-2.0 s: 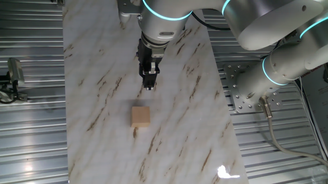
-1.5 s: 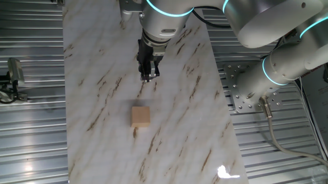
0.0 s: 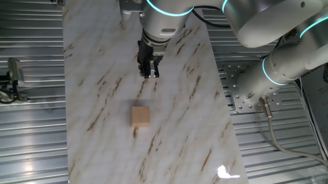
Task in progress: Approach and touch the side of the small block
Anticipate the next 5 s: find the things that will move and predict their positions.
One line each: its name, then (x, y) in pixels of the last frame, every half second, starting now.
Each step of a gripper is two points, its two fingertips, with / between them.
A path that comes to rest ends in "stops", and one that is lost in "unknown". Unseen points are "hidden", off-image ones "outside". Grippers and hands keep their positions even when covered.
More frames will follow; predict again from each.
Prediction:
gripper: (143, 75)/(143, 75) (143, 75)/(143, 75) (142, 75)/(142, 75) (140, 77)/(140, 77) (139, 78)/(139, 78) (138, 80)/(138, 80) (137, 82)/(137, 82) (136, 84)/(136, 84) (135, 85)/(135, 85) (135, 87)/(135, 87) (134, 89)/(134, 89)

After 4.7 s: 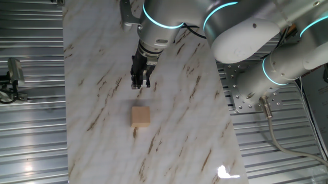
gripper: (134, 88)/(134, 88) (134, 90)/(134, 90) (134, 94)/(134, 94) stops

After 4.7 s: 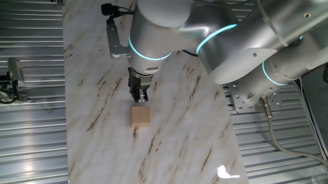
gripper: (135, 96)/(135, 96) (135, 96)/(135, 96) (135, 95)/(135, 95) (135, 96)/(135, 96) (134, 98)/(134, 98) (134, 102)/(134, 102) (134, 105)/(134, 105) (134, 110)/(134, 110) (134, 110)/(134, 110) (134, 111)/(134, 111) (134, 108)/(134, 108)

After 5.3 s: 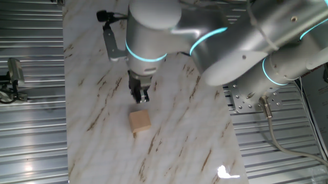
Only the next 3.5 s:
gripper: (136, 96)/(136, 96) (138, 88)/(138, 88) stops

